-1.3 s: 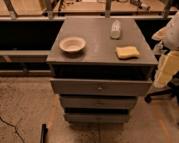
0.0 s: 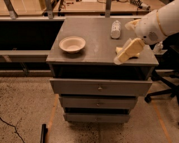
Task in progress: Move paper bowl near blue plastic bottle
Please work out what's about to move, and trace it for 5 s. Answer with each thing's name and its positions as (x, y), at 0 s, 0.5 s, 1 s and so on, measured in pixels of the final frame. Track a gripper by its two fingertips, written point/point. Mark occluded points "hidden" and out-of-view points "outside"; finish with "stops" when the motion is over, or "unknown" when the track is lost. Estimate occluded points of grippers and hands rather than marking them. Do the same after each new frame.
white paper bowl: (72, 45) (72, 45) (72, 45) (72, 45) (72, 45) (72, 45) (72, 45) (74, 43) (81, 35) (85, 34) (90, 33)
robot gripper: (116, 62)/(126, 26) (101, 57)/(113, 23) (93, 55)/(106, 23) (84, 56)/(95, 24) (74, 57)/(83, 27) (71, 60)/(78, 36) (67, 57)/(72, 44) (69, 50)/(72, 44) (76, 42)/(77, 37) (80, 41)/(82, 36) (84, 40)/(86, 36)

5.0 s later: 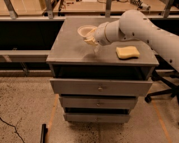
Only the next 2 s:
white paper bowl: (90, 33) (99, 34) (107, 36) (109, 38) (110, 38)
robot gripper: (84, 40)/(86, 36) (94, 41)/(95, 37) (102, 43)/(103, 39) (103, 44)/(105, 39) (103, 46)/(107, 37)

